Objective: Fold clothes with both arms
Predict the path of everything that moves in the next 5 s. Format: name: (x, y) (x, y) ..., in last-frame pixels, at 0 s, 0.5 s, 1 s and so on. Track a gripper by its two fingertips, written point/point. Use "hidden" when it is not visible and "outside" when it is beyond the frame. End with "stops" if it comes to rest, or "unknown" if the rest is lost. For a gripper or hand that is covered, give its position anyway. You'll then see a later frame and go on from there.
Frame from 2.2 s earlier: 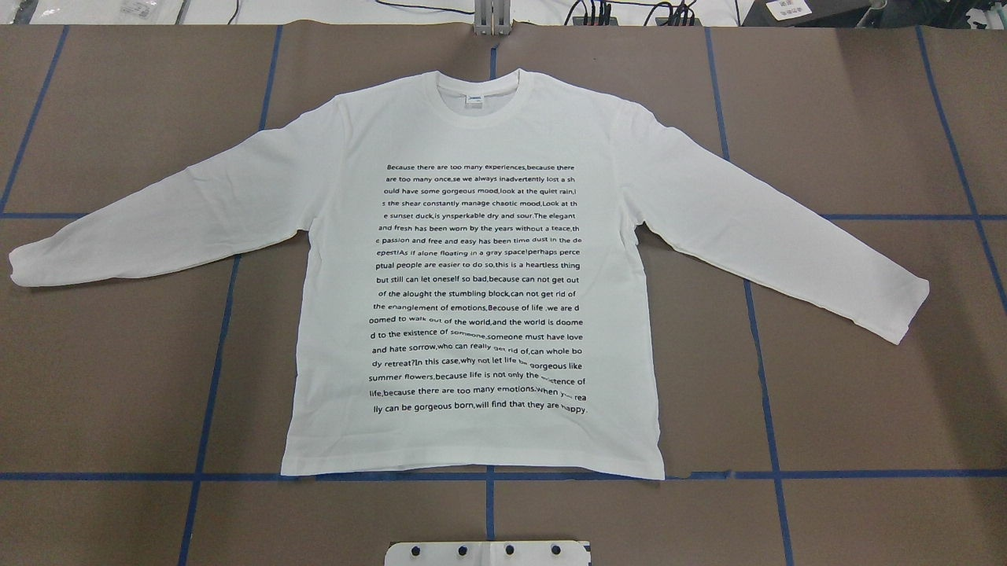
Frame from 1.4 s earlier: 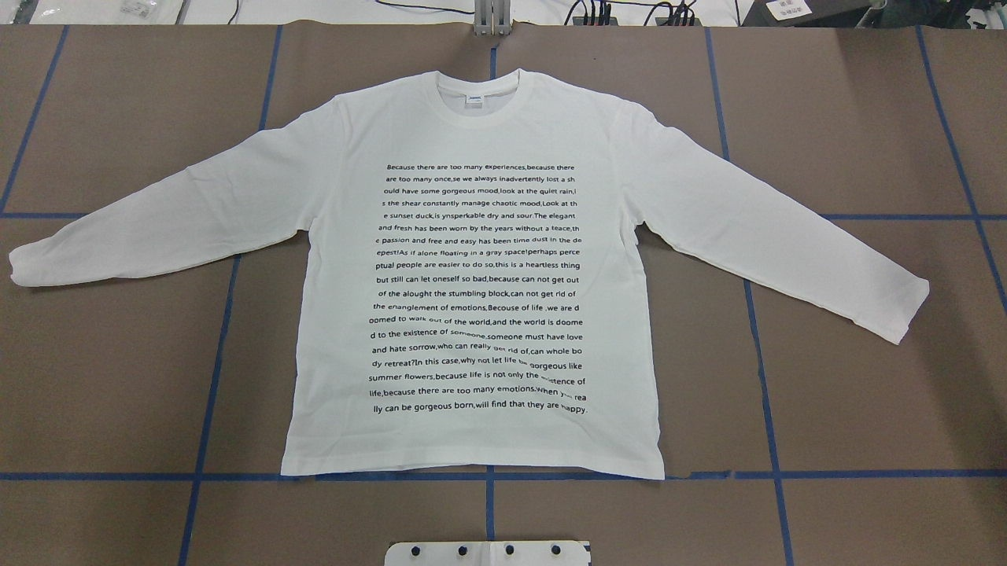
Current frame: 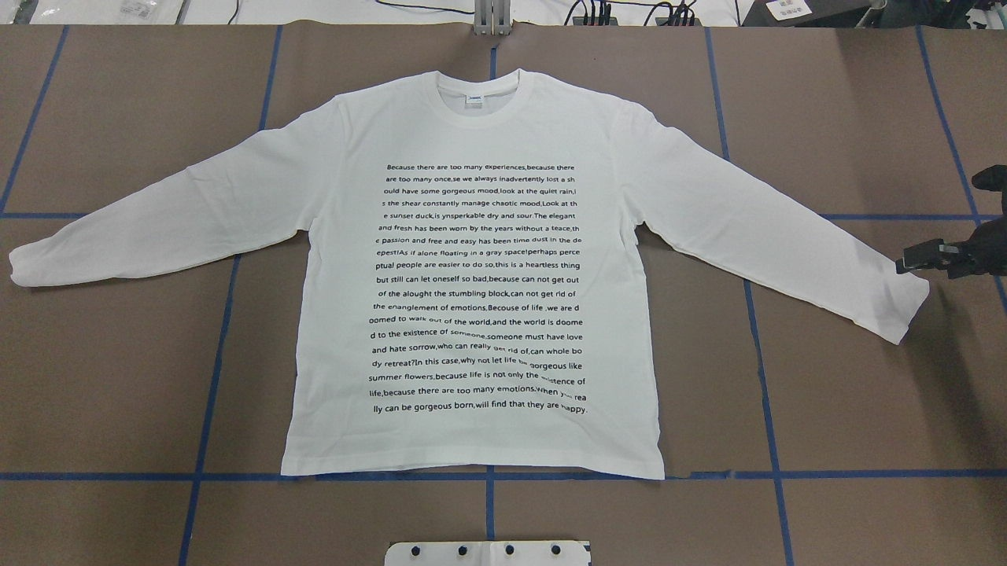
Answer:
white long-sleeve printed shirt: (475, 267) (475, 267) (475, 267) (475, 267) (475, 266) (472, 265) (462, 264) (453, 265) (445, 266) stops
robot's right gripper: (899, 268)/(948, 272) (896, 280)/(937, 283) (900, 284)/(928, 286) (910, 280)/(912, 280) (903, 249)/(904, 249) (843, 168)/(845, 168) (721, 112)/(723, 113) (571, 72)/(573, 72) (459, 92)/(460, 92) (408, 134)/(409, 134) (372, 134)/(400, 137)

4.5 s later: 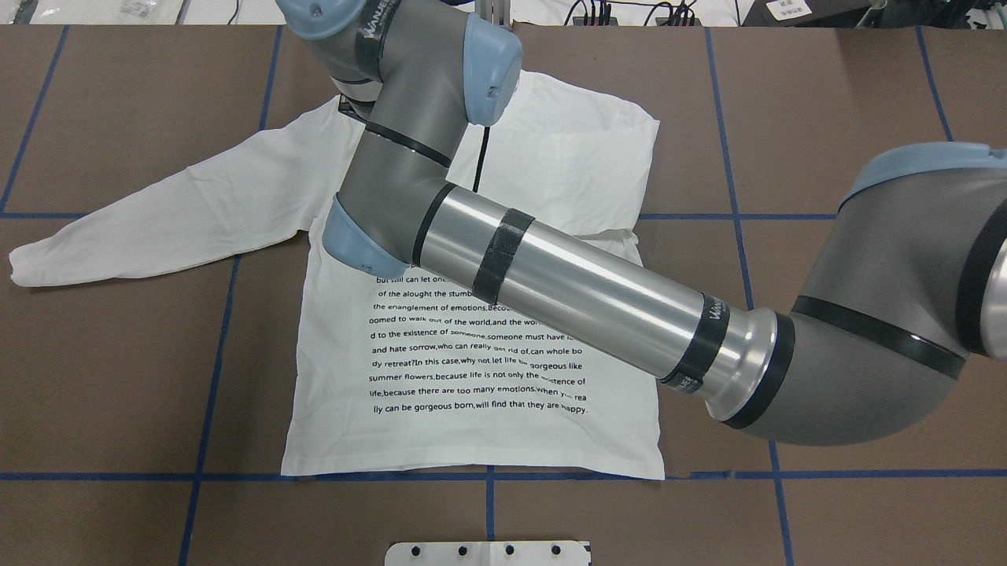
robot's left gripper: outside outside outside outside outside outside outside/(28, 254) outside/(36, 276) outside/(39, 273) (6, 277)/(37, 279) (17, 279)/(37, 279)
robot's right gripper: (408, 134)/(409, 135) (372, 134)/(400, 137) (357, 114)/(420, 119) (463, 70)/(530, 64) (636, 56)/(701, 39) (812, 106)/(877, 85) (929, 163)/(994, 143) (940, 171)/(1005, 151) stops

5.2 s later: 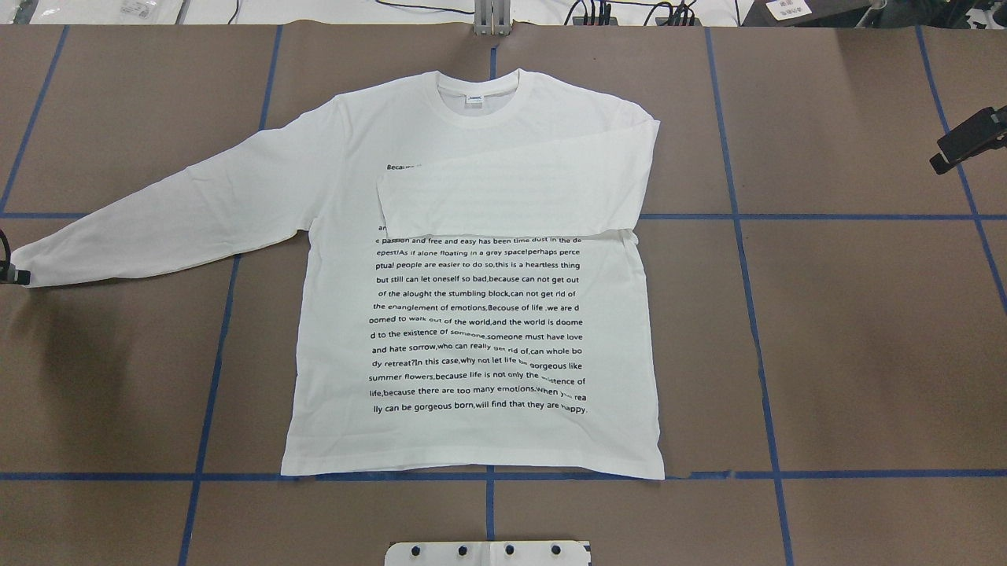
white long-sleeve printed shirt: (442, 272) (444, 271) (450, 270) (458, 269) (468, 272) (475, 275) stops
robot's left gripper: (26, 277)/(32, 278) (58, 267)/(59, 267) (102, 182)/(102, 182) (177, 78)/(178, 78) (324, 66)/(325, 65) (466, 115)/(467, 115) (547, 180)/(548, 179) (561, 212)/(579, 208) (533, 216)/(595, 208) (430, 215)/(493, 217) (344, 239)/(407, 246)
robot's right gripper: (938, 167)/(1004, 147) (936, 167)/(1002, 147) (936, 168)/(1002, 149) (935, 168)/(1001, 149) (938, 167)/(1003, 149) (939, 168)/(1005, 150) (939, 168)/(1005, 151) (937, 167)/(1003, 150) (907, 152)/(973, 138) (827, 158)/(894, 150) (746, 207)/(815, 207)

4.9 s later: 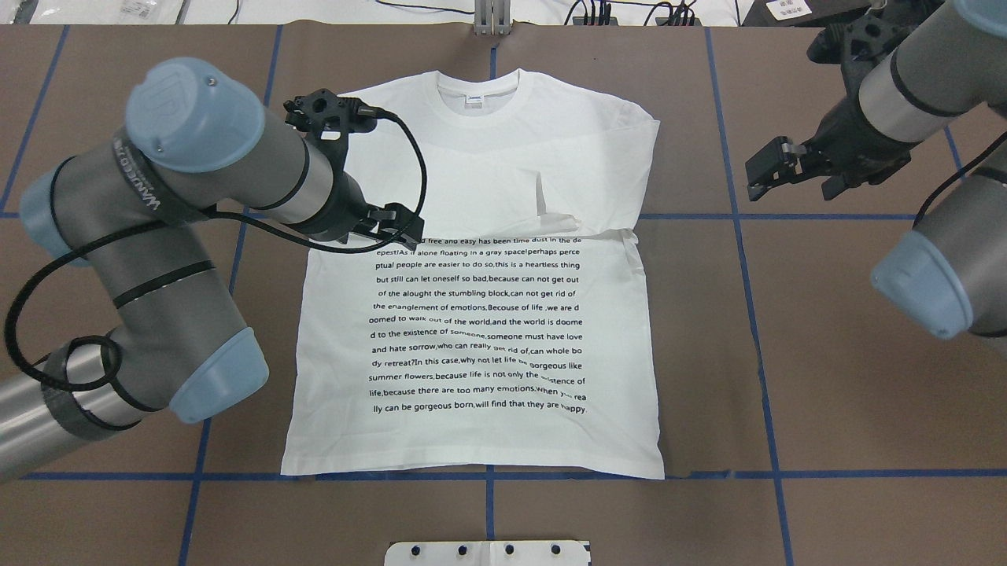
robot's left gripper: (354, 235)/(416, 241) (301, 265)/(364, 271) (298, 335)/(360, 337) (285, 399)/(347, 398) (277, 432)/(337, 431) (283, 443)/(337, 441) (285, 455)/(331, 453) (297, 462)/(324, 461) (314, 463)/(316, 463) stops
robot's right gripper: (755, 195)/(823, 193) (737, 280)/(803, 285) (726, 364)/(790, 373) (691, 423)/(755, 433) (685, 435)/(748, 444) (685, 432)/(749, 442) (686, 432)/(749, 441) (686, 432)/(749, 441) (683, 438)/(746, 449) (658, 460)/(716, 476) (639, 465)/(683, 477)

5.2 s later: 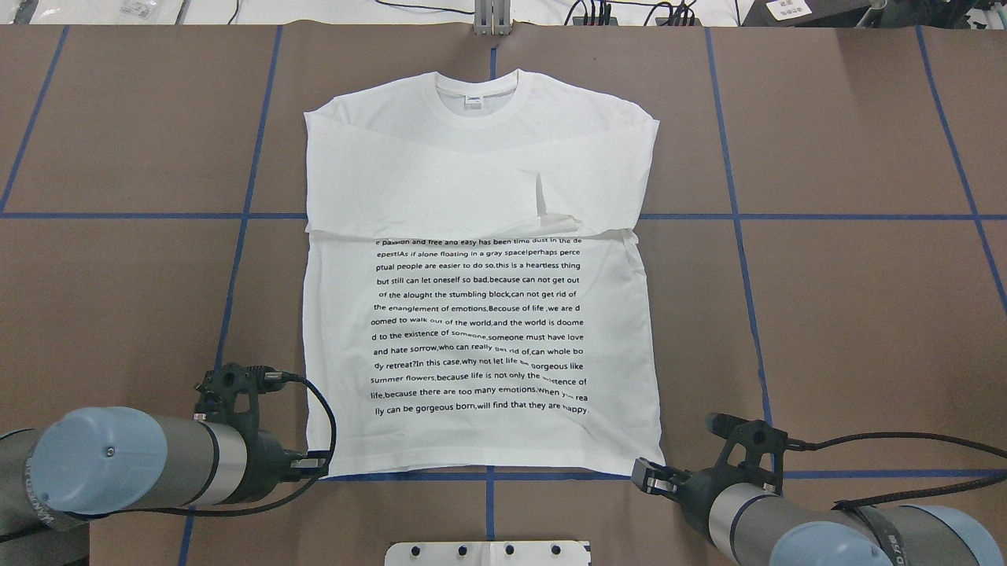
white long-sleeve printed shirt: (478, 278) (478, 279) (478, 280) (478, 280) (478, 280) (478, 283) (473, 316) (473, 314) (472, 289) (470, 259) (468, 228)
robot's left gripper: (320, 466)/(322, 466) (323, 467)/(324, 466) (323, 466)/(324, 466) (323, 466)/(325, 466) (324, 467)/(326, 466) (325, 466)/(326, 466) (301, 495)/(303, 495) (270, 475)/(271, 475) (267, 306)/(268, 306) (269, 214)/(271, 214) (275, 164)/(277, 164)
robot's right gripper: (641, 465)/(683, 476) (642, 465)/(681, 475) (644, 465)/(671, 472) (647, 460)/(668, 466) (651, 457)/(671, 462) (649, 456)/(651, 456) (674, 463)/(675, 464) (710, 424)/(711, 424) (706, 300)/(707, 299) (684, 190)/(685, 190) (625, 129)/(626, 129)

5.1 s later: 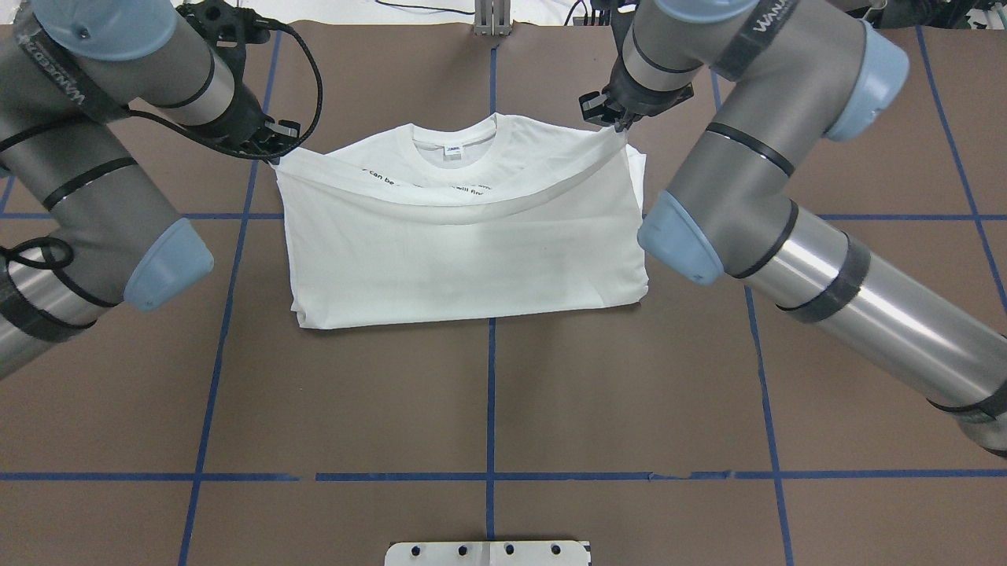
white long-sleeve printed shirt: (467, 225) (467, 222) (466, 219) (466, 219) (466, 219) (466, 219) (466, 219) (466, 219) (464, 219) (420, 218) (382, 217)
robot's left gripper: (276, 159)/(277, 160) (290, 138)/(291, 139) (297, 142)/(308, 143) (272, 157)/(319, 164) (250, 221)/(302, 227) (281, 292)/(335, 292) (295, 300)/(336, 300) (300, 301)/(331, 301) (314, 299)/(315, 299) (244, 246)/(245, 246) (177, 144)/(178, 145)
robot's right gripper: (620, 127)/(622, 126) (612, 116)/(613, 115) (625, 116)/(626, 116) (617, 128)/(638, 124) (595, 132)/(649, 123) (592, 132)/(648, 122) (591, 132)/(646, 122) (591, 132)/(646, 123) (589, 134)/(644, 124) (580, 142)/(635, 130) (569, 140)/(623, 127)

